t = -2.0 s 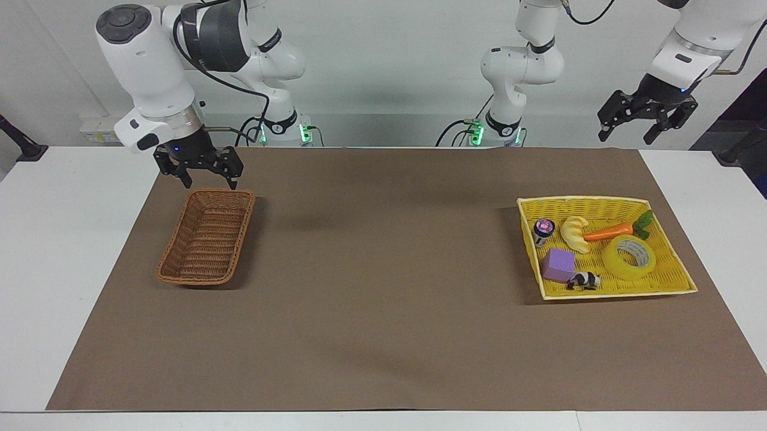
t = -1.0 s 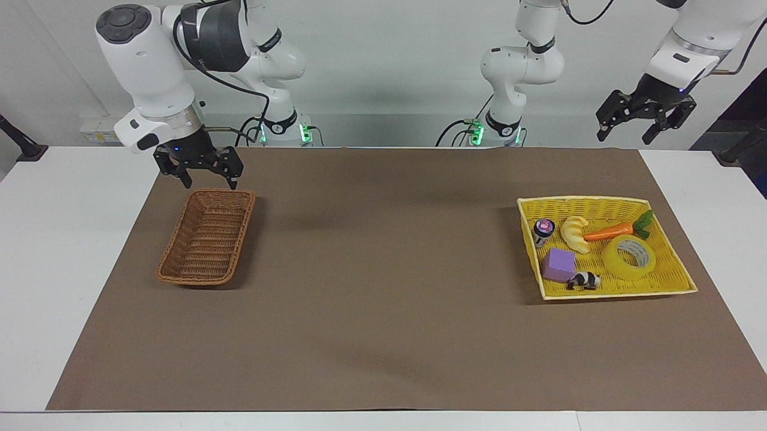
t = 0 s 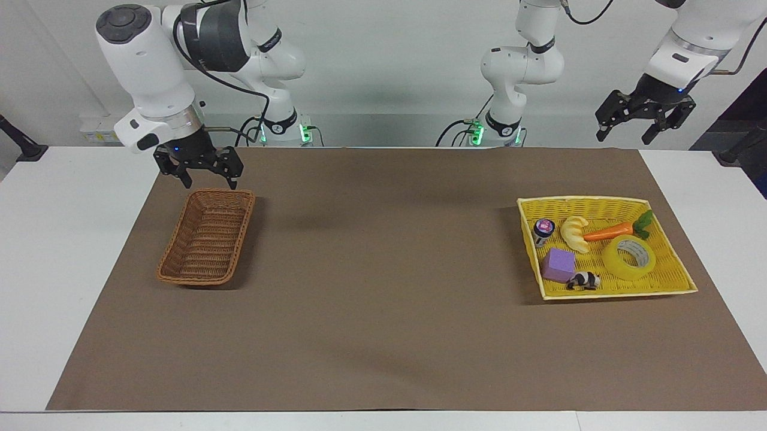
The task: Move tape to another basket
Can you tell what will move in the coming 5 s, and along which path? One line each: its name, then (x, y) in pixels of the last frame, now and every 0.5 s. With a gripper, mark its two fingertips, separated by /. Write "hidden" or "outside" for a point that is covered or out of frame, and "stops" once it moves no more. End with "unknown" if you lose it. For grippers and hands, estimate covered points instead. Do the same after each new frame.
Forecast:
robot's left gripper: (602, 139)/(645, 141) (602, 139)/(645, 141) (610, 143)/(653, 145) (632, 178)/(674, 181) (640, 210)/(681, 213) (635, 233)/(673, 239) (636, 241)/(673, 248) (637, 254)/(671, 260) (646, 260)/(654, 261) (648, 259)/(656, 261) (643, 248)/(651, 250)
robot's right gripper: (191, 185)/(232, 186) (191, 185)/(232, 186) (187, 185)/(229, 186) (184, 186)/(226, 185) (204, 178)/(245, 172) (233, 168)/(269, 157) (249, 169)/(280, 153) (271, 170)/(297, 151) (290, 181)/(313, 159) (335, 193)/(356, 173) (365, 204)/(385, 185)

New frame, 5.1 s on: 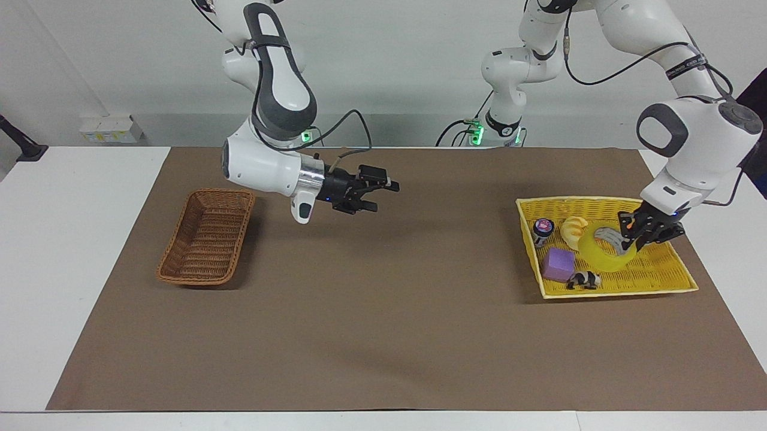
yellow tape roll: (606, 247) (540, 253) (493, 253) (468, 248) (443, 237) (432, 237) (424, 250) (415, 252) (387, 246) (307, 235) (237, 223)
robot's left gripper: (627, 248)/(635, 250) (558, 253)/(566, 254) (509, 253)/(516, 254) (483, 250)/(491, 251) (456, 238)/(463, 239) (448, 235)/(455, 236) (442, 233)/(466, 235) (442, 232)/(475, 235) (480, 240)/(515, 243) (533, 220)/(574, 223) (578, 190)/(623, 191)
robot's right gripper: (377, 207)/(397, 188) (396, 217)/(416, 200) (415, 226)/(436, 212) (423, 237)/(445, 223) (418, 244)/(441, 232) (428, 247)/(439, 242) (430, 247)/(434, 245) (428, 245)/(428, 245) (401, 238)/(401, 238) (323, 227)/(323, 227) (248, 212)/(248, 212)

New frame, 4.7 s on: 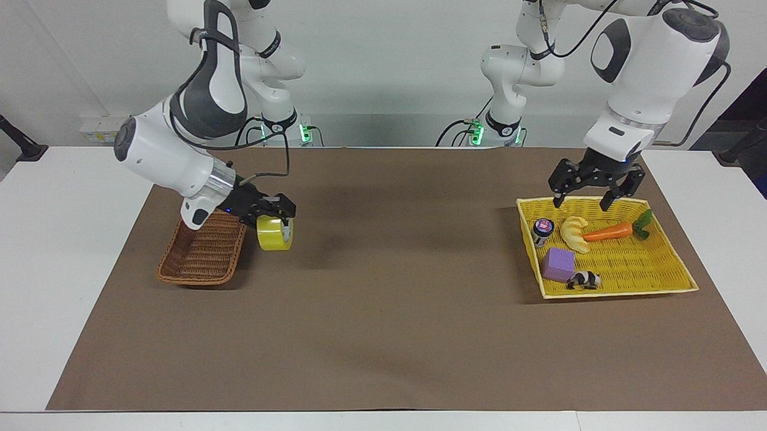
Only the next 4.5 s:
yellow tape roll: (274, 231) (209, 217) (192, 219) (202, 226) (210, 224) (220, 223) stops
robot's left gripper: (560, 205)/(603, 207) (584, 185)/(628, 187) (585, 178)/(630, 180) (586, 178)/(632, 180) stops
robot's right gripper: (290, 224)/(290, 224) (217, 205)/(217, 205) (205, 211)/(205, 211) (210, 222)/(215, 221) (190, 223)/(221, 217) (171, 222)/(208, 216) (166, 217)/(206, 216) (178, 187)/(220, 188) (173, 179)/(216, 180) (175, 173)/(217, 174)

